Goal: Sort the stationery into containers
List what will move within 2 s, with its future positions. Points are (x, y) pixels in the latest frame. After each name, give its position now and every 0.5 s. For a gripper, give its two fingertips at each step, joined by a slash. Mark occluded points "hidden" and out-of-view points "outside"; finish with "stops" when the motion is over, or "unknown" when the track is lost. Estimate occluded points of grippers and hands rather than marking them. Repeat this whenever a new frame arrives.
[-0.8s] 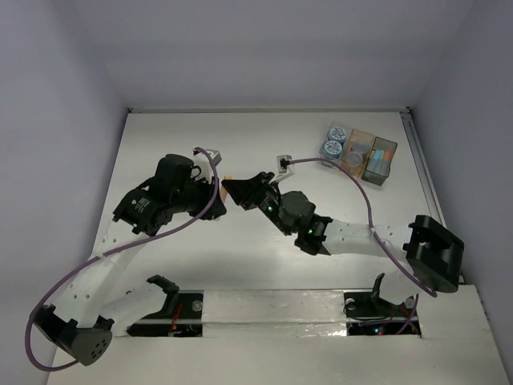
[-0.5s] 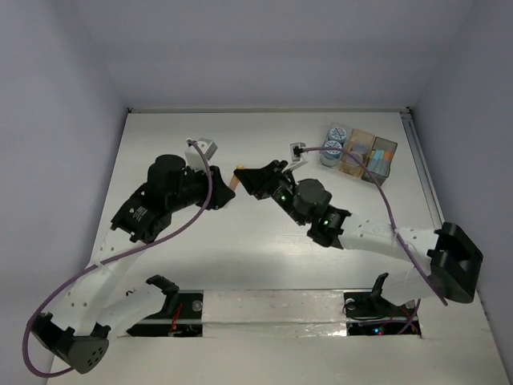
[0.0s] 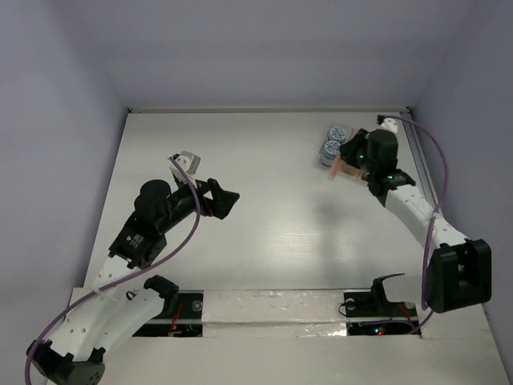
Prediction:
orange highlighter: (337, 165) (385, 160) stops
robot's left gripper: (214, 184)/(238, 194) (213, 189)/(237, 203) (212, 188)/(236, 202) (206, 185)/(232, 198) (189, 170)/(218, 181)
robot's right gripper: (341, 146)/(345, 148) (393, 143)/(397, 146) (387, 142)/(395, 146) (378, 125)/(401, 138) (376, 157)/(400, 152)

